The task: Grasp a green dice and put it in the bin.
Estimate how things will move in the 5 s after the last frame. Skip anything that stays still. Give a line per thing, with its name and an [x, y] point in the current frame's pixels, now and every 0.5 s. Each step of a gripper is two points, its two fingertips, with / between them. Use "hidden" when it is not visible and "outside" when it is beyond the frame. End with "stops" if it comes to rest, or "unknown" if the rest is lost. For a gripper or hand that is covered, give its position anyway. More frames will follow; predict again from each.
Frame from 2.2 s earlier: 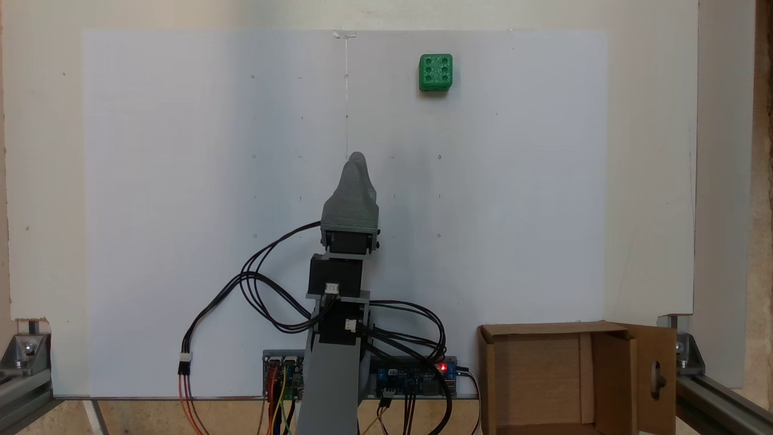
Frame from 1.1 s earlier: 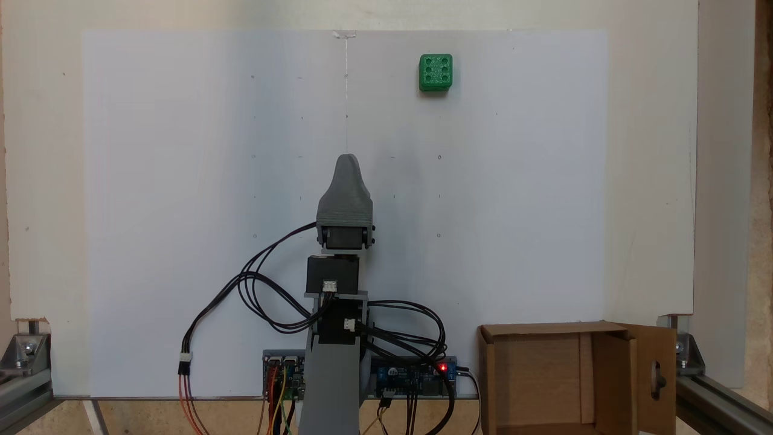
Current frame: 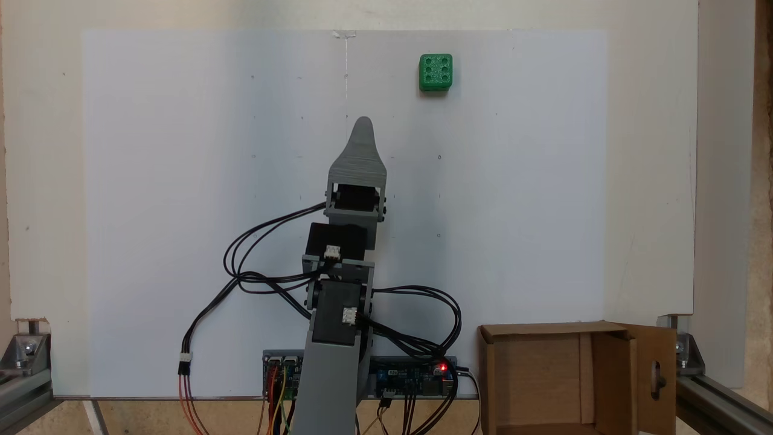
gripper: [360, 109]/[358, 142] [400, 105]/[385, 153] [419, 68]/[401, 123] [416, 40]/[406, 99] [426, 37]/[419, 92] [433, 30]/[426, 84] [436, 26]/[431, 80] [438, 36]/[433, 87] [443, 29]/[437, 80] [443, 26]/[437, 77] [444, 23]/[438, 74]

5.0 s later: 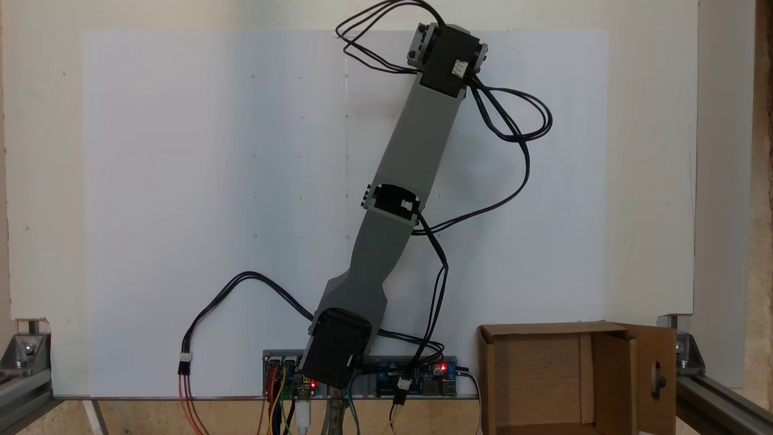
green dice: hidden hidden hidden hidden hidden hidden hidden hidden [468, 191] [513, 320] [557, 378]
gripper: [444, 23]/[438, 74] [444, 23]/[439, 73] [442, 26]/[437, 75] [442, 25]/[437, 73] [442, 33]/[437, 75] [447, 37]/[442, 73] [446, 51]/[443, 74] [457, 67]/[452, 92] [483, 148]/[471, 171] [567, 315]/[541, 324] [594, 400]/[568, 401]

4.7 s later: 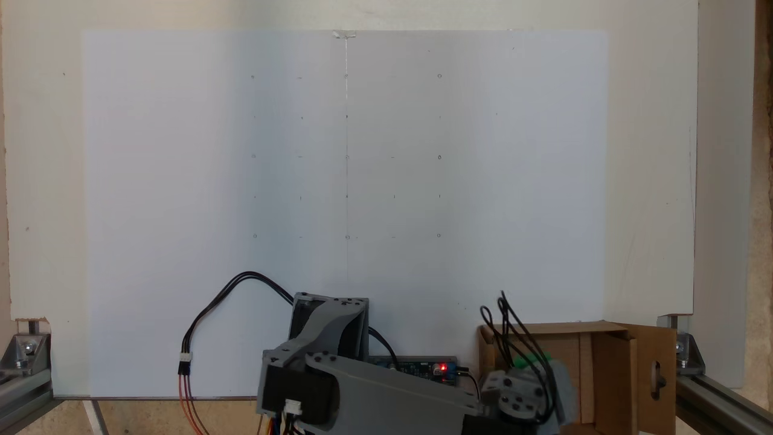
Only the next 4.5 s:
green dice: [531, 371] [575, 383] hidden [566, 377] stops
gripper: [575, 371]/[547, 374] [604, 403]/[578, 403] [641, 418]/[591, 416] [646, 258]/[587, 266] [395, 58]/[383, 107] [352, 69]/[350, 109] [352, 116]/[351, 138] [350, 152]/[350, 159] [346, 171]/[347, 166] [346, 171]/[347, 166]

